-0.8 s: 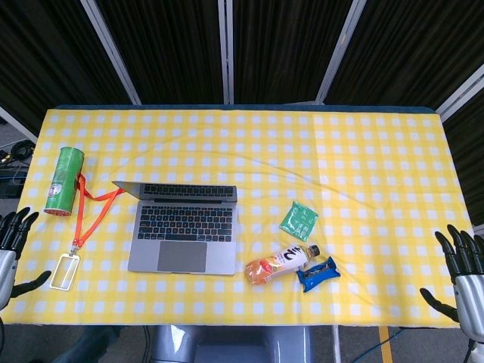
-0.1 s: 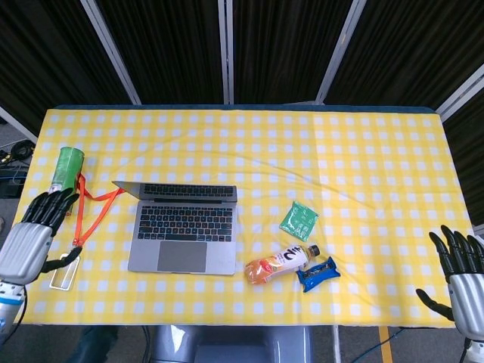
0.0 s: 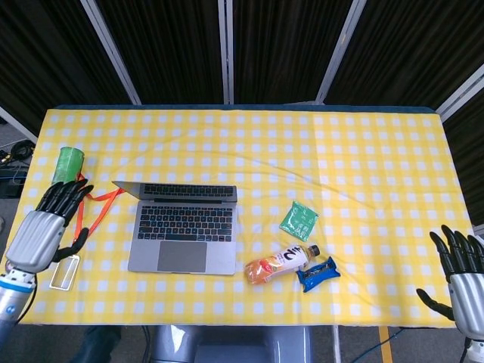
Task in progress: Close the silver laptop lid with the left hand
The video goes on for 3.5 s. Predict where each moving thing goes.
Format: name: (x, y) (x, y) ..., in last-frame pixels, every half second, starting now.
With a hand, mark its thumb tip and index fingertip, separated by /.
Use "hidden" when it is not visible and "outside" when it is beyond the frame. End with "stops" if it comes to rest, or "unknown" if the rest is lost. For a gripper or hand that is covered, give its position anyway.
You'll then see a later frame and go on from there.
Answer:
silver laptop: (184, 228) (184, 228) (184, 228) (185, 237) stops
left hand: (86, 228)/(93, 186) (129, 192)/(154, 167) (143, 185)/(167, 175) (144, 197)/(167, 197) (146, 224)/(169, 225) (154, 240)/(174, 243) (159, 246)/(178, 249) (163, 250)/(181, 253)
right hand: (417, 290)/(431, 232) (423, 286)/(438, 229) (426, 283)/(442, 226) (424, 284)/(441, 227) (425, 284)/(442, 227) (427, 284)/(445, 227) stops

